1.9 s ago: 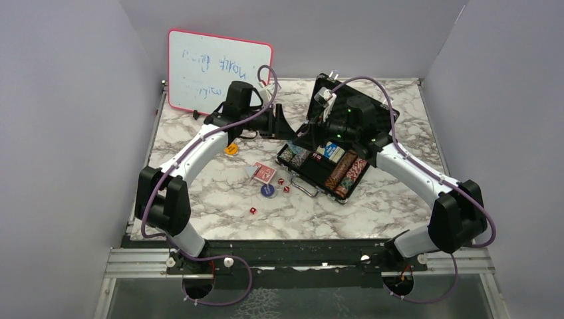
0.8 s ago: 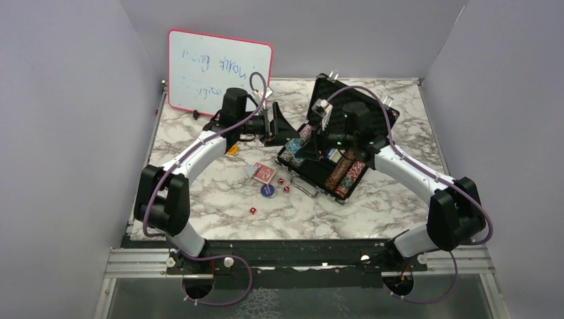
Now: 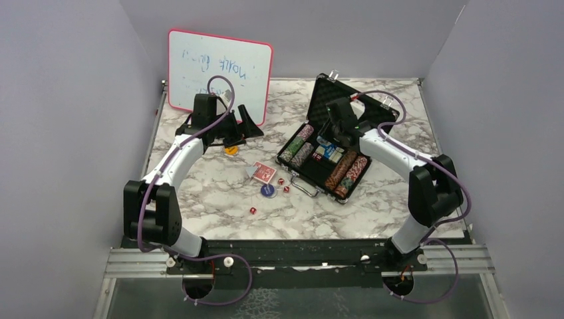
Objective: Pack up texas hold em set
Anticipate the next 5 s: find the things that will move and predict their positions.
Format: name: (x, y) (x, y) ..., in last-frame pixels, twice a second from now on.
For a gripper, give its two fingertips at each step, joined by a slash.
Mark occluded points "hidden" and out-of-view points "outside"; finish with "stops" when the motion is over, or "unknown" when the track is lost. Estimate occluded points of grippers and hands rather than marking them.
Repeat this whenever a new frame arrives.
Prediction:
red deck of cards: (264, 173) (264, 173) (264, 173) (264, 173) (264, 173) (264, 173) (264, 173) (264, 173) (264, 173) (264, 174) (269, 183)
robot's left gripper: (247, 140)/(263, 133) (247, 141)/(263, 135) (247, 143)/(263, 137) (247, 144)/(263, 138) (247, 144)/(263, 138) (243, 140)/(260, 135) (224, 150)/(247, 146) (214, 166)/(233, 157) (211, 162)/(230, 152) (212, 160)/(230, 151) (216, 159)/(233, 150)
robot's right gripper: (322, 133)/(329, 137) (317, 137)/(324, 142) (317, 132)/(324, 138) (315, 135)/(321, 141) (312, 136)/(321, 143) (308, 129)/(320, 137) (279, 145)/(294, 142) (256, 171)/(270, 160) (258, 184)/(270, 170) (262, 183)/(271, 172) (272, 191)/(281, 180)

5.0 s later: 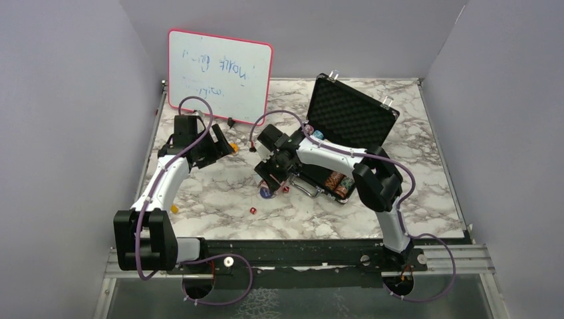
red deck of cards: (270, 183) (276, 179) (300, 158) (313, 167) stops
robot's left gripper: (216, 159)/(233, 150) (232, 157)/(247, 150) (257, 161)/(269, 155) (255, 157)/(268, 151) (254, 158)/(267, 152) (253, 156)/(267, 151) (253, 157)/(267, 152) (242, 153)/(259, 148) (219, 156)/(238, 148) (215, 166)/(235, 157) (214, 168)/(234, 158)
robot's right gripper: (272, 191)/(282, 181) (279, 190)/(290, 179) (304, 169)/(316, 158) (318, 177)/(329, 167) (316, 177)/(326, 167) (312, 177)/(325, 164) (317, 170)/(328, 162) (295, 171)/(306, 165) (261, 201)/(273, 194) (248, 211)/(257, 203) (244, 210)/(255, 201)

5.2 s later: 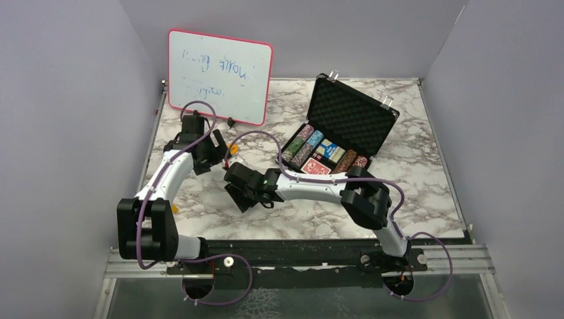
robot's left gripper: (211, 168)/(230, 157) (204, 171)/(222, 158) (204, 171)/(223, 158) (209, 170)/(226, 158) (218, 168)/(233, 157) (220, 164)/(235, 153) stops
robot's right gripper: (240, 206)/(251, 197) (241, 204)/(246, 200) (245, 196)/(249, 193) (297, 159)/(301, 159) (323, 158)/(327, 159) (324, 159)/(328, 161) (322, 158)/(327, 161) (322, 153)/(330, 156) (318, 158)/(328, 159) (314, 160)/(326, 160) (313, 151)/(326, 151)

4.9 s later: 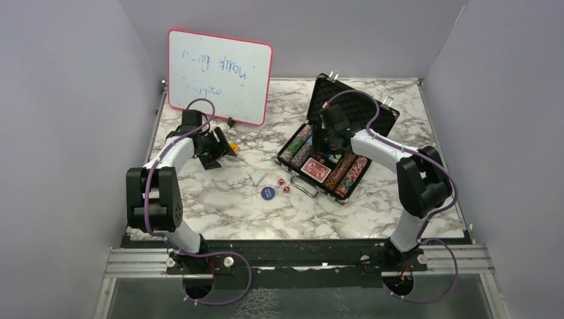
robot's right gripper: (313, 152)/(326, 152) (311, 154)/(324, 153) (310, 158)/(322, 157) (308, 158)/(323, 156) (316, 152)/(324, 151) (314, 156)/(323, 155) (313, 160)/(323, 158) (311, 159)/(324, 157) (318, 154)/(324, 153) (322, 158)/(323, 158) (322, 160)/(324, 159)

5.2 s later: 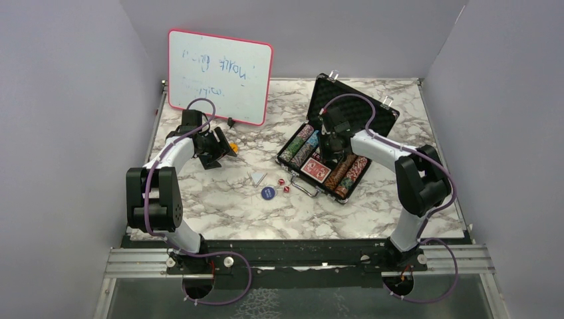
robot's right gripper: (321, 159)/(325, 159) (323, 157)/(329, 157) (323, 156)/(331, 157) (322, 155)/(325, 156) (320, 157)/(323, 158) (319, 157)/(322, 157) (314, 146)/(322, 148) (275, 172)/(287, 171) (284, 184)/(293, 184) (285, 187)/(291, 187) (284, 189)/(292, 188)

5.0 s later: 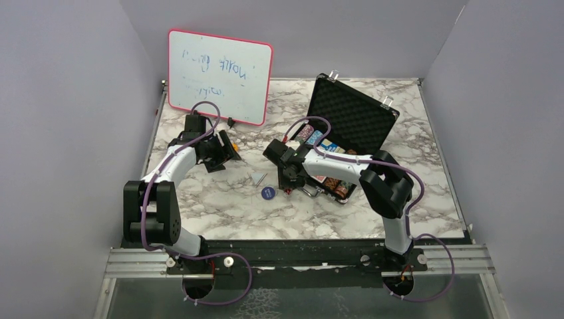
red die: (287, 190) (286, 191) (285, 191) (285, 191) (285, 191) hidden hidden hidden hidden hidden (326, 163)
robot's right gripper: (284, 188)/(292, 188) (285, 190)/(289, 190) (279, 190)/(290, 187) (281, 191)/(288, 187) (283, 193)/(287, 190) (288, 180)/(291, 179) (325, 156)/(329, 157) (328, 159)/(332, 160) (328, 157)/(331, 159) (326, 160)/(331, 161) (325, 161)/(333, 163)

